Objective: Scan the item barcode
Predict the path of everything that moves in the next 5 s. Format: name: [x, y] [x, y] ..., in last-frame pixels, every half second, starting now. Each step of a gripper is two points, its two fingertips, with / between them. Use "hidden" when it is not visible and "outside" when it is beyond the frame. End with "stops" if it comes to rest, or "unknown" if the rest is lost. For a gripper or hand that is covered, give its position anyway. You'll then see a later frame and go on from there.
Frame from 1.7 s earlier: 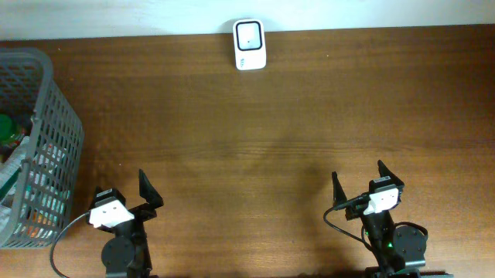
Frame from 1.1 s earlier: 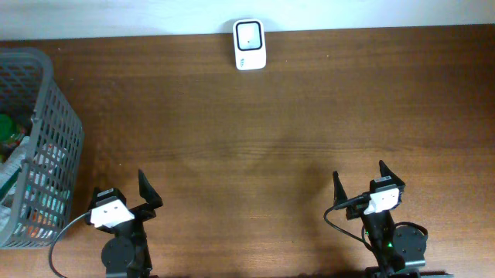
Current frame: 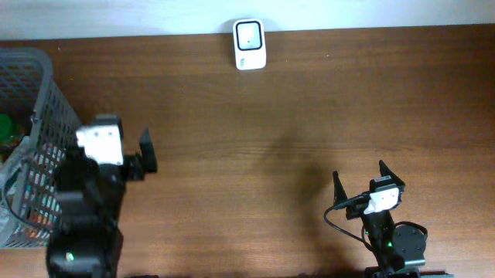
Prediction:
robot's left gripper: [96, 131]/[147, 129] [125, 69]/[169, 77] [121, 50]/[167, 59] [93, 42]/[142, 46] [91, 15]/[136, 19] outside/[12, 69] outside/[19, 97] outside/[22, 100] outside/[24, 102] outside/[15, 102] outside/[15, 119]

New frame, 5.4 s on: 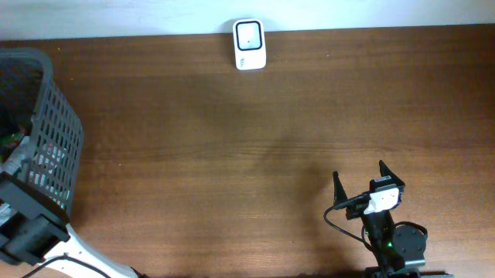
green-lidded jar: [9, 131] [13, 129] [30, 125] [40, 124] [41, 125] [42, 128] [43, 130] hidden hidden [73, 49] [180, 90]
robot's left gripper: outside/[6, 120] outside/[9, 123] outside outside outside/[29, 112] [15, 111]/[52, 108] [28, 132]/[59, 116] [28, 125]/[56, 117] outside/[10, 79] [76, 53]/[123, 57] [176, 91]/[201, 104]

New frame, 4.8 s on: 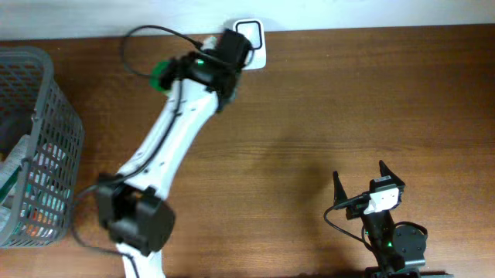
green-lidded jar: [172, 79] [193, 107] [208, 112] [218, 116] stops
robot's left gripper: [160, 76]/[188, 92] [185, 103]/[208, 114] [196, 109]/[223, 119] [212, 102]/[243, 113] [18, 63]/[66, 39] outside/[44, 54] outside/[39, 58] outside outside/[36, 146] [22, 158]/[22, 158] outside/[26, 140]

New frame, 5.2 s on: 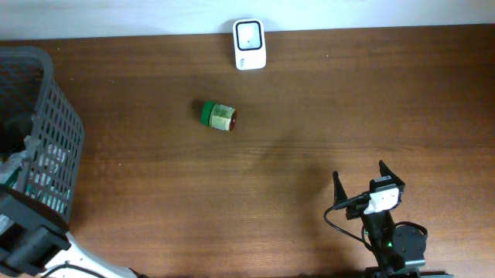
large green and white pouch: [17, 178] [18, 175] [26, 156] [31, 84] [198, 110] [263, 136] [270, 147] [273, 152] stops
robot's left gripper: outside/[18, 142] outside [17, 168]/[17, 168] outside [215, 84]/[215, 84] [244, 146]/[276, 131] outside/[45, 42] [4, 170]/[24, 148] [31, 181]/[37, 174] [14, 182]/[35, 161] [28, 185]/[28, 185]

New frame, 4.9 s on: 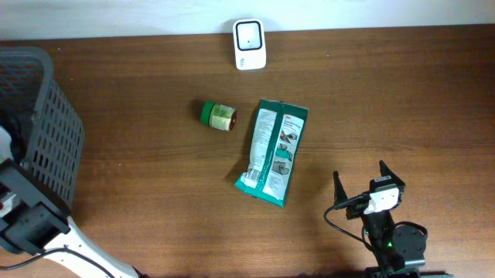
small mint-green packet: hidden [33, 93] [130, 124] [227, 156] stops
white tube with gold cap: [5, 188] [5, 188] hidden hidden [5, 188] [5, 186] [27, 171] [149, 138] [205, 154] stops
robot's left gripper: [32, 191]/[32, 191] [59, 34]/[60, 34] [207, 135]/[207, 135] [13, 70]/[47, 48] outside outside/[10, 184] [7, 140]/[10, 139] [138, 89]/[140, 89] [184, 145]/[202, 141] outside [14, 235]/[25, 209]

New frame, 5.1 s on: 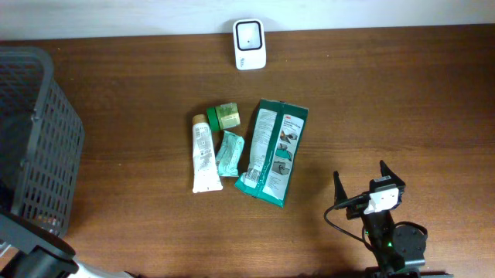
small orange packet: [37, 225] hidden hidden hidden [15, 188] [138, 114] [136, 136] [134, 153] stops
robot's left gripper: [16, 242]/[28, 217] [20, 230]/[20, 230] outside [12, 215]/[32, 196] [6, 190]/[12, 184] [118, 92]/[132, 88] [207, 115]/[226, 116] [32, 81]/[84, 70] stops
robot's right gripper: [335, 173]/[376, 164] [335, 173]/[376, 164] [335, 173]/[376, 164] [335, 173]/[376, 164] [335, 173]/[376, 164] [335, 173]/[376, 164] [335, 173]/[376, 164] [335, 173]/[376, 164] [321, 171]/[359, 150] [222, 107]/[247, 100] [199, 161]/[212, 161]

